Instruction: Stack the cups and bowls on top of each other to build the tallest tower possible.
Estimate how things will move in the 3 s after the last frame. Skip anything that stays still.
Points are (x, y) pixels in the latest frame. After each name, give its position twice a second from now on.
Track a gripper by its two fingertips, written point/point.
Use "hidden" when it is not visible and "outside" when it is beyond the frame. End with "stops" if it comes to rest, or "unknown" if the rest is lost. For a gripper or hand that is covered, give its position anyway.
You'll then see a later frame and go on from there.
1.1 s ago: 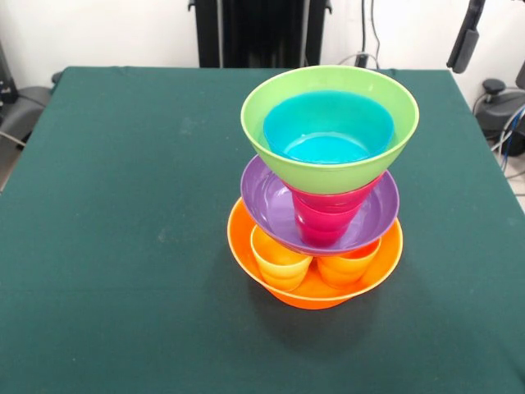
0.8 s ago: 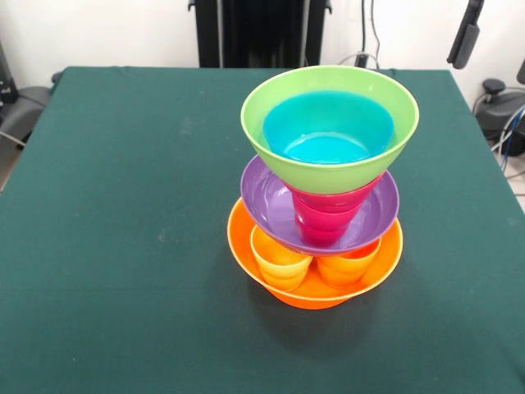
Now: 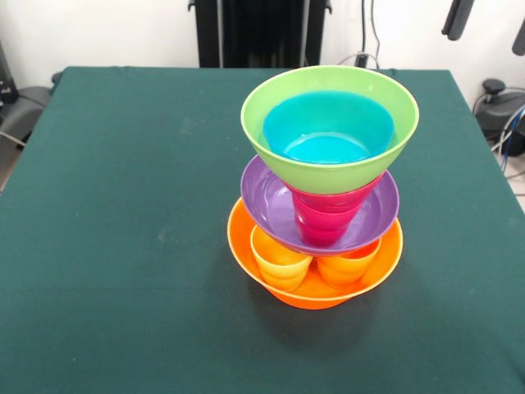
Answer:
robot gripper: (452, 39)/(518, 54) (426, 53)/(489, 67) (395, 70)/(454, 86) (365, 79)/(422, 95) (347, 87)/(404, 103) (348, 94)/(405, 109) (362, 97)/(418, 112)

